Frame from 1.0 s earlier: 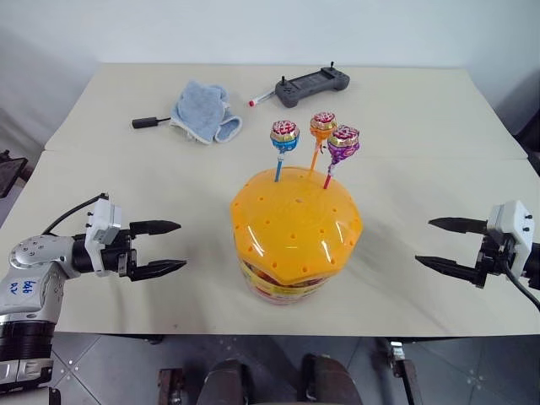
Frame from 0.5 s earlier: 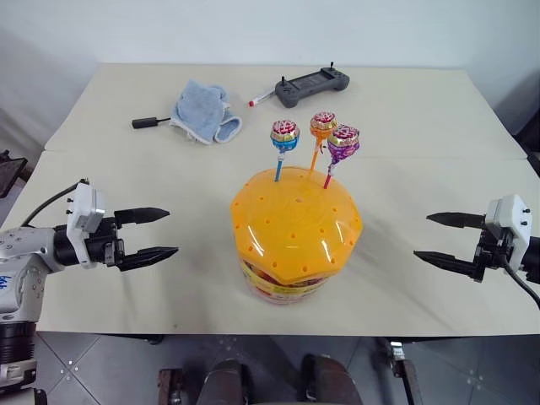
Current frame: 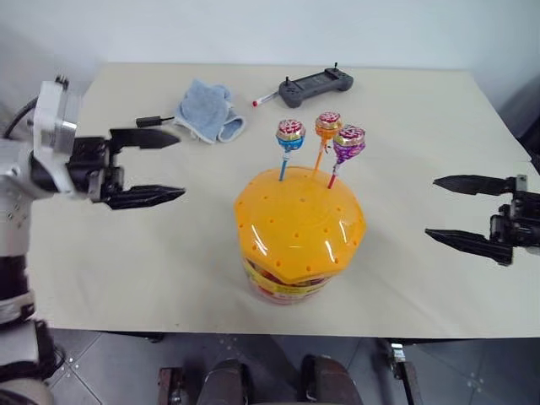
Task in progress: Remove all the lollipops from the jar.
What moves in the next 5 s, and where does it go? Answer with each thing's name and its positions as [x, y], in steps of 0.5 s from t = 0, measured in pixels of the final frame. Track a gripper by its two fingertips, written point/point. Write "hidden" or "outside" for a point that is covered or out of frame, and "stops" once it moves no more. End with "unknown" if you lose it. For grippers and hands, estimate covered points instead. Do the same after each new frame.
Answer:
blue lollipop: [289, 145] [293, 139] [297, 131] [283, 101] [224, 19] [157, 137] [115, 205] [112, 186] [110, 180] stops
purple lollipop: [346, 152] [346, 150] [347, 147] [345, 145] [341, 148] [345, 148] [345, 149] [345, 149] [345, 149] [346, 144] [348, 133]
left gripper: [181, 139]/[186, 191] [237, 136]/[236, 175] [282, 144]/[281, 163] [296, 124]/[295, 131] [240, 39]/[241, 46] [166, 147]/[165, 153] [131, 204]/[130, 209] [158, 157]/[165, 170] [176, 126]/[184, 162] [180, 144]/[172, 195] [183, 155]/[173, 208]
right gripper: [433, 182]/[424, 230] [432, 191]/[425, 246] [434, 188]/[423, 246] [436, 184]/[424, 245] [434, 179]/[426, 240] [415, 177]/[410, 233] [403, 174]/[400, 228] [403, 170]/[398, 223] [377, 162]/[369, 217] [337, 154]/[329, 197] [315, 154]/[313, 160]

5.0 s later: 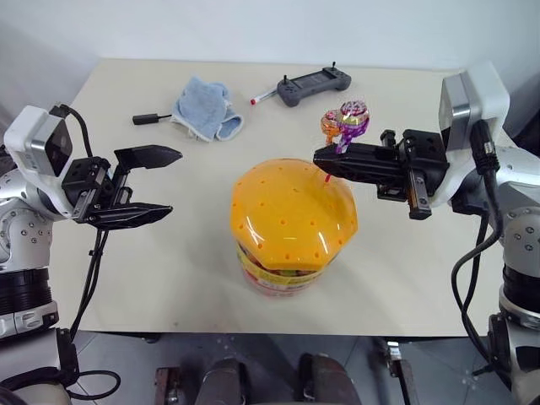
purple lollipop: [348, 133] [441, 66] [451, 206] [435, 230] [430, 236] [429, 236] [428, 236] [428, 236] [428, 236] [420, 232] [424, 234]
orange lollipop: [330, 136] [328, 135] [322, 133] [326, 134] [326, 134] [326, 134] [326, 134] [329, 104] [441, 96] [470, 200] [465, 209]
left gripper: [183, 155]/[173, 208] [171, 153]/[163, 203] [163, 164]/[157, 210] [163, 167]/[154, 215] [164, 168]/[154, 218] [166, 170]/[154, 223] [165, 172]/[153, 228] [168, 170]/[155, 227] [170, 165]/[159, 219] [168, 165]/[159, 216] [163, 168]/[161, 210]
right gripper: [315, 154]/[313, 160] [398, 86]/[395, 94] [441, 216]/[439, 219] [430, 236]/[427, 240] [406, 197]/[390, 215] [356, 159]/[346, 187] [310, 133]/[308, 160] [312, 113]/[310, 119] [429, 101]/[426, 105] [463, 201]/[462, 204] [454, 196]/[442, 212]

